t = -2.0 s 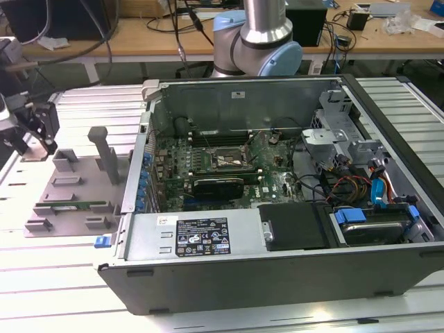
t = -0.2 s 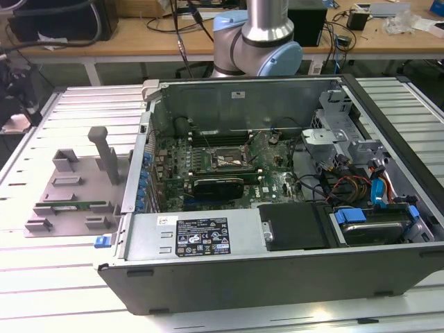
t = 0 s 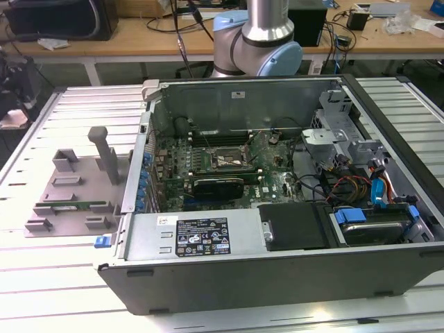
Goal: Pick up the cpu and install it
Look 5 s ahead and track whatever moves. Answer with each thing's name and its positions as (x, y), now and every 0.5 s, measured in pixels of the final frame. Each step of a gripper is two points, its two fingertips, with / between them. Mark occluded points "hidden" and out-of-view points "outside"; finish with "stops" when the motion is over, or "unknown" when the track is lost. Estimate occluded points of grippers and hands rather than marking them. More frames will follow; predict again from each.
silver CPU chip: (13, 119) (6, 106) (2, 100) (1, 98) (7, 98) (17, 98) (34, 97) (50, 97) (69, 97) (88, 96) (108, 96)
gripper: (31, 116)/(3, 117) (23, 103)/outside (19, 95)/outside (20, 95)/outside (25, 95)/outside (34, 95)/(4, 95) (41, 95)/(12, 95) (60, 95)/(31, 95) (97, 95)/(68, 96) (114, 95)/(85, 96) (127, 95)/(98, 96)

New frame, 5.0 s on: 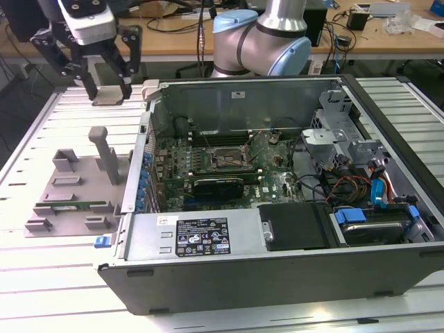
silver CPU chip: (108, 96) (122, 96) (139, 95) (156, 94) (169, 94) (179, 95) (188, 98) (196, 100) (205, 103) (213, 106) (217, 111)
gripper: (127, 95)/(98, 96) (144, 95)/(115, 96) (162, 95)/(133, 96) (175, 95)/(146, 96) (188, 95)/(159, 96) (201, 95)/(172, 96) (212, 95)/(184, 96) (217, 95)/(189, 96) (224, 103)/(196, 104) (228, 109)/(201, 109) (232, 115)/(205, 116)

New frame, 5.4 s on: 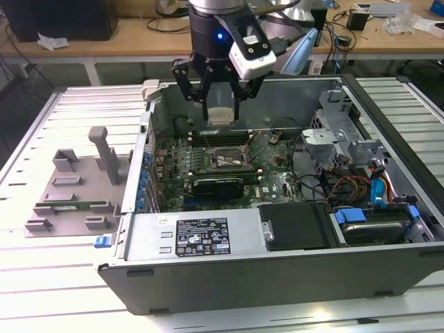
silver CPU chip: (221, 116) (223, 119) (225, 121) (225, 122) (225, 123) (225, 124) (225, 125) (225, 125) stops
gripper: (235, 119)/(209, 119) (238, 122)/(212, 122) (238, 123)/(213, 123) (238, 124)/(213, 124) (238, 124)/(214, 125) (237, 125)/(213, 126) (237, 126)/(213, 127) (236, 128)/(214, 129) stops

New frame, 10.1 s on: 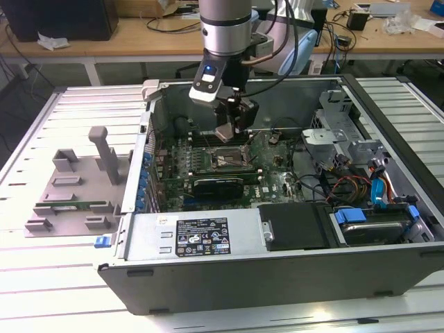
silver CPU chip: (226, 132) (226, 132) (227, 133) (227, 133) (227, 134) (228, 136) (229, 139) (230, 141) (230, 144) (230, 146) (230, 149)
gripper: (236, 139)/(223, 128) (235, 140)/(225, 128) (234, 141)/(226, 128) (233, 142)/(227, 128) (232, 143)/(228, 129) (232, 145)/(229, 131) (234, 148)/(231, 134) (235, 152)/(232, 138) (235, 157)/(232, 143) stops

